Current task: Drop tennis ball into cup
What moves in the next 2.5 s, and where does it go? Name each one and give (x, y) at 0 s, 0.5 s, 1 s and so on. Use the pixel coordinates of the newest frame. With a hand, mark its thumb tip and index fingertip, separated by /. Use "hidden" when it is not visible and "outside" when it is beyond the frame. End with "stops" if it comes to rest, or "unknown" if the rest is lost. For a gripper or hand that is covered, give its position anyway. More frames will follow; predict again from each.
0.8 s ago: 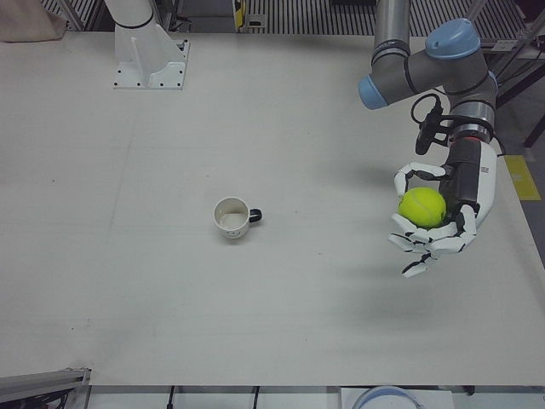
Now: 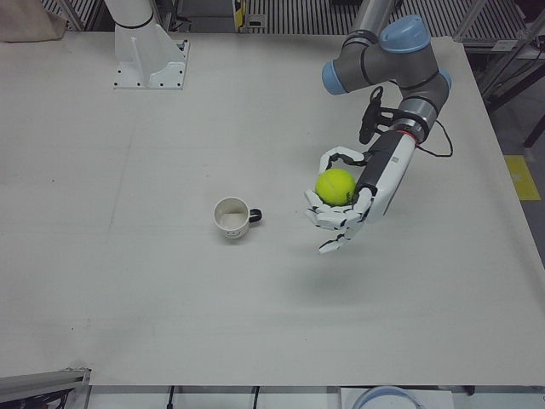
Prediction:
yellow tennis ball: (336, 187) (287, 187) (253, 191) (227, 198) (229, 209) (235, 216)
white five-fingered robot hand: (321, 174)/(307, 193) (279, 173)/(263, 190) (245, 174)/(226, 199) (218, 176)/(192, 216) (222, 179)/(198, 226) (230, 181)/(208, 230)

